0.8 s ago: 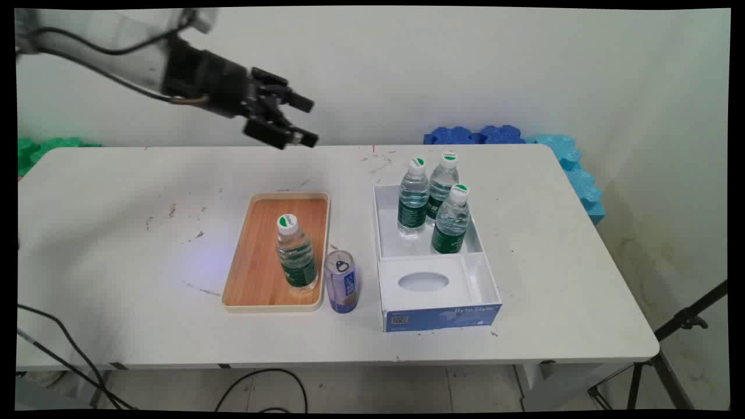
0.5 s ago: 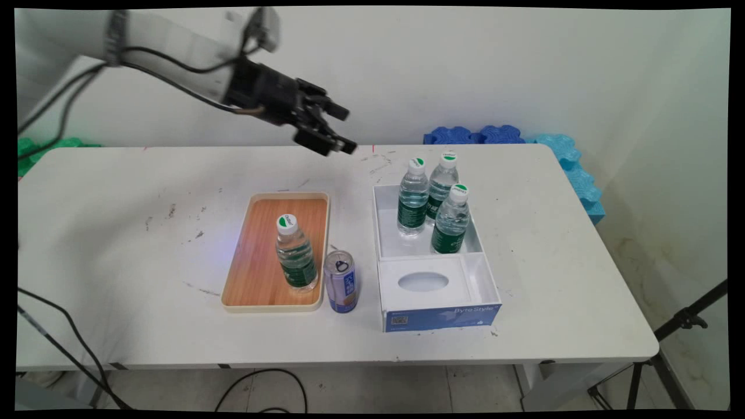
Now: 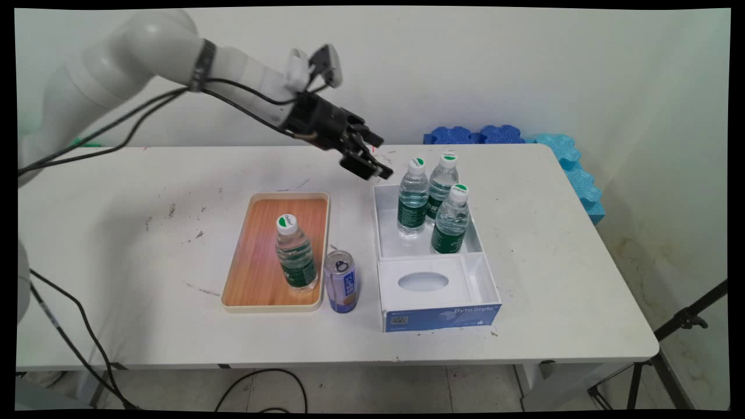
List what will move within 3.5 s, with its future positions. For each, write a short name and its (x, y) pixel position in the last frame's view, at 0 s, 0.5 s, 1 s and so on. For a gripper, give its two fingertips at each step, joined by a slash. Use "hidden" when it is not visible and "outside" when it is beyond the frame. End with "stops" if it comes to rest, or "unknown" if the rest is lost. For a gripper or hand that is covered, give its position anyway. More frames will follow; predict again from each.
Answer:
water bottle with green label: (413, 200) (414, 198) (416, 196) (413, 183) (391, 175) (339, 172) (280, 199) (260, 231)
black robot gripper: (382, 142)/(390, 173) (399, 159)/(406, 183) (416, 176)/(421, 193) (413, 162)/(419, 181) (391, 153)/(396, 172) (337, 150)/(340, 170) (276, 177)/(280, 198) (254, 209)/(259, 229)

